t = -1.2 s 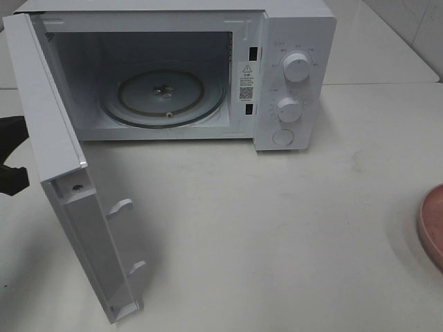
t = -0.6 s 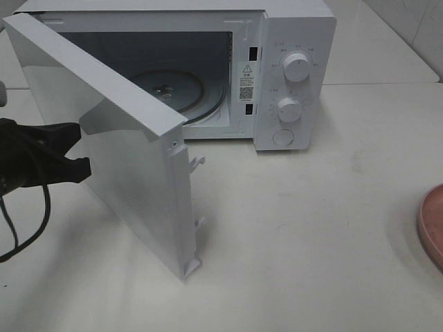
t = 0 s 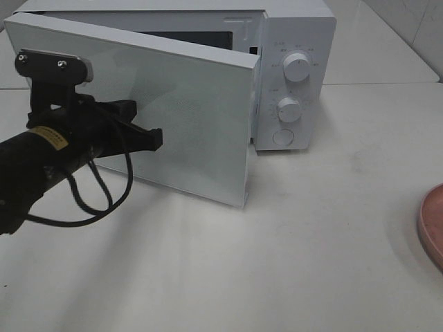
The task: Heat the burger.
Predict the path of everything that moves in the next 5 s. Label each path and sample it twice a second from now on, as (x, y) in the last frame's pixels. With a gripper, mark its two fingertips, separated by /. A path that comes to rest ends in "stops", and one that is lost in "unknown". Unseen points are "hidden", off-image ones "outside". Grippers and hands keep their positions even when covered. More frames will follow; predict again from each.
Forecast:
white microwave door: (138, 107) (142, 86) (141, 83) stops
black gripper: (161, 138)/(136, 109) (198, 95)/(166, 73) (225, 98)/(191, 78) (235, 106)/(203, 85) (211, 139)/(195, 119) (126, 143)/(111, 129) (40, 147)/(27, 140) outside outside outside outside

